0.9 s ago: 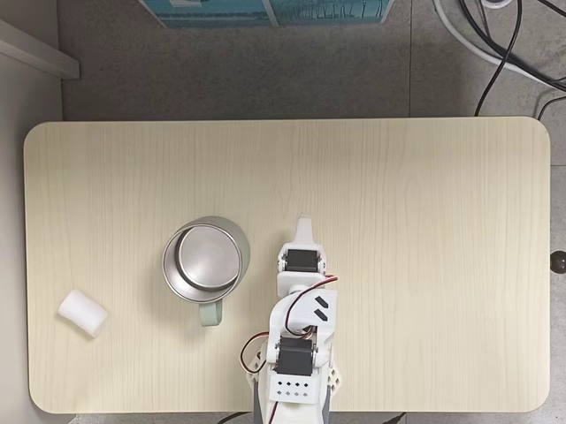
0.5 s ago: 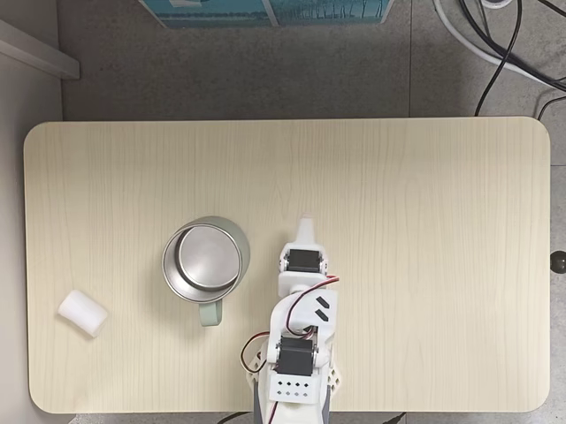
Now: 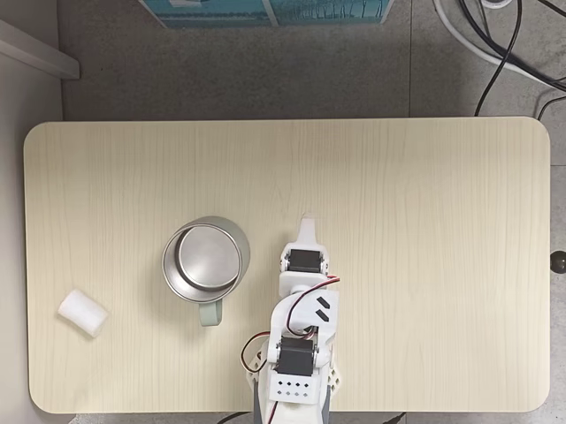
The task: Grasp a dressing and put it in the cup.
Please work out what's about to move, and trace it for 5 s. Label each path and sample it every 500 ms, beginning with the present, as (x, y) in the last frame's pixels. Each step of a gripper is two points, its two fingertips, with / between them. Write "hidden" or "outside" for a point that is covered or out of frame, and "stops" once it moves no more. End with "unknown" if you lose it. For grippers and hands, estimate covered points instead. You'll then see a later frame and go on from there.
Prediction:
white gauze dressing roll: (83, 314) (83, 314) (83, 314) (83, 314) (83, 314) (83, 314) (83, 314) (84, 313) (71, 317) (69, 314) (129, 284)
white robot gripper: (308, 213)/(308, 219) (294, 220)/(294, 226) (279, 227)/(280, 233) (198, 272)/(202, 277) (117, 317)/(123, 321) (82, 331)/(110, 315) (75, 330)/(104, 301) (77, 325)/(96, 298) (65, 326)/(79, 305) (62, 323)/(77, 308) (120, 295)/(139, 286)

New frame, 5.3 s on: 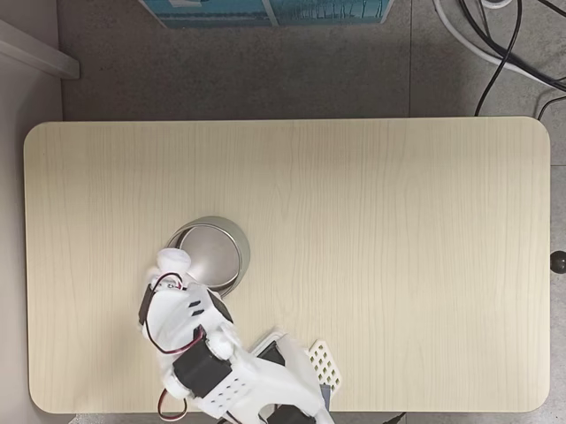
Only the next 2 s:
white gauze dressing roll: (173, 264) (204, 265) (212, 256) (206, 251) (210, 254)
white robot gripper: (164, 275)/(184, 267) (195, 273)/(214, 266) (195, 263)/(224, 259) (174, 256)/(221, 259) (170, 257)/(221, 262)

